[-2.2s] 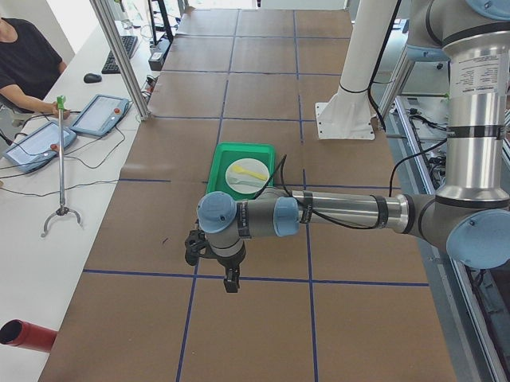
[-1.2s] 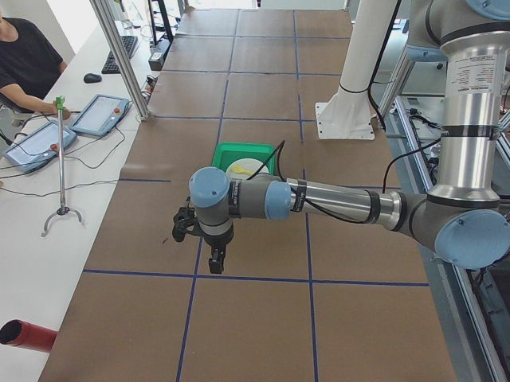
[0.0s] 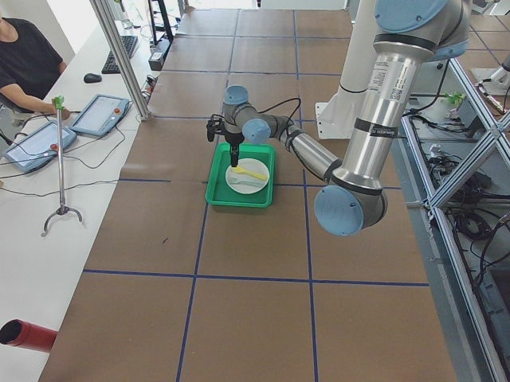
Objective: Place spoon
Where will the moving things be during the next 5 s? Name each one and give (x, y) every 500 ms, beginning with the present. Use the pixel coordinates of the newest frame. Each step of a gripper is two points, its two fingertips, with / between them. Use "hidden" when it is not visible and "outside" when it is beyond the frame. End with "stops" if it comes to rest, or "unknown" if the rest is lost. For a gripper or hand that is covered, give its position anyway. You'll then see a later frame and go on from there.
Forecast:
yellow plastic spoon: (249, 172) (249, 172) (249, 172) (249, 172) (249, 172) (249, 171) (249, 169) (249, 159) (249, 150) stops
black robot gripper: (233, 167)/(235, 164) (239, 172)/(240, 168) (244, 176)/(245, 172) (247, 177)/(248, 174) (248, 176)/(249, 173) (248, 174)/(249, 172) (249, 171)/(249, 168) (249, 161)/(250, 159) (249, 152)/(250, 150) stops

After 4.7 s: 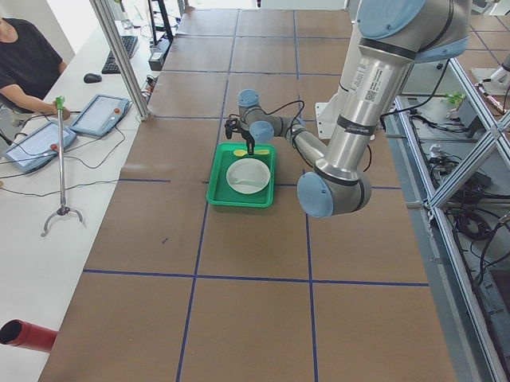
black robot gripper: (250, 154)/(251, 152) (250, 157)/(251, 153) (238, 168)/(238, 164) (219, 184)/(216, 180) (199, 200)/(195, 196) (197, 226)/(194, 221) (207, 257)/(205, 252) (217, 288)/(217, 283) (221, 298)/(222, 293) (220, 293)/(221, 288) (219, 290)/(220, 285)

